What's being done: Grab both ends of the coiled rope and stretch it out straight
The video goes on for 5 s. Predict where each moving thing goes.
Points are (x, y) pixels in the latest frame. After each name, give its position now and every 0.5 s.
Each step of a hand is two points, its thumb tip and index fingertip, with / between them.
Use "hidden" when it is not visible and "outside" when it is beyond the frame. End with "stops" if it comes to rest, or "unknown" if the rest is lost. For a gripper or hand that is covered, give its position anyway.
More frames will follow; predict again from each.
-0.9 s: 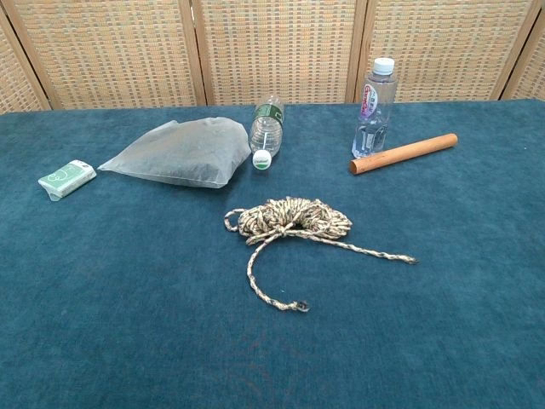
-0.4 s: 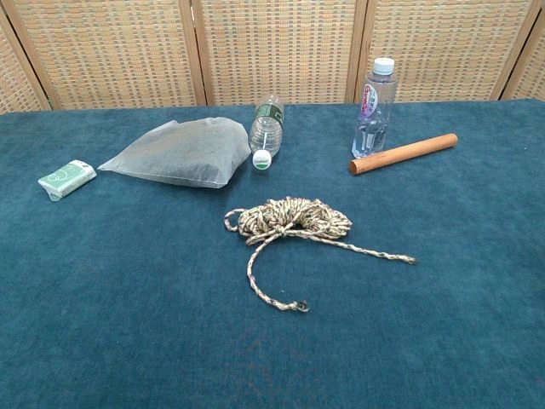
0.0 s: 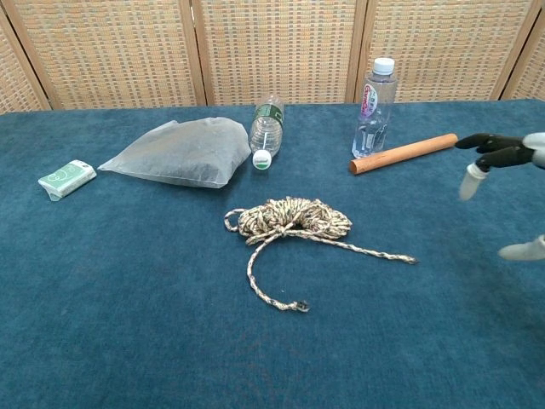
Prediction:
left robot hand: outside outside outside outside outside outside (105, 263)/(158, 214) (202, 295)/(246, 265) (234, 304)/(264, 282) (254, 312)/(280, 293) (265, 311)/(283, 297)
right robot hand: (502, 253)/(464, 198) (381, 263)/(368, 240) (384, 261)/(374, 241) (388, 263)/(382, 250) (387, 263)/(387, 257) (386, 260)/(386, 254) (386, 257)/(386, 251) (380, 256)/(380, 250) stops

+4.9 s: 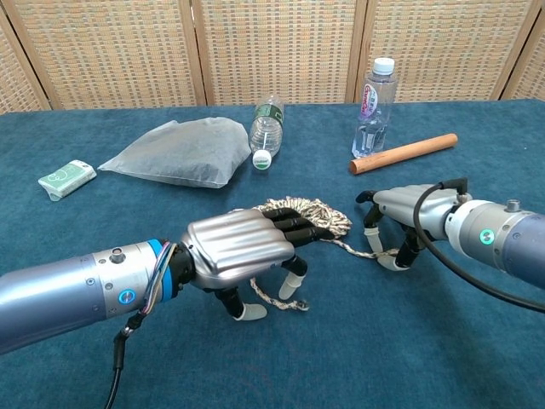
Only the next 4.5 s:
coiled beige patterned rope: (294, 224) (294, 224) (293, 224) (293, 222) (291, 219) (287, 214) (282, 208) (285, 211) (295, 224) (294, 222)
left robot hand: (264, 312)/(284, 297) (270, 306)/(280, 298) (271, 298)/(275, 294) (232, 268)/(235, 264) (145, 222)/(147, 218) (65, 198)/(67, 193) (29, 191)/(30, 186) (22, 193)/(31, 169) (2, 194)/(43, 96) outside
right robot hand: (379, 258)/(379, 253) (381, 257)/(381, 251) (382, 255)/(382, 250) (390, 248)/(390, 243) (421, 230)/(420, 224) (462, 213)/(461, 207) (489, 210)/(488, 205) (491, 212)/(482, 191) (493, 211)/(454, 131) outside

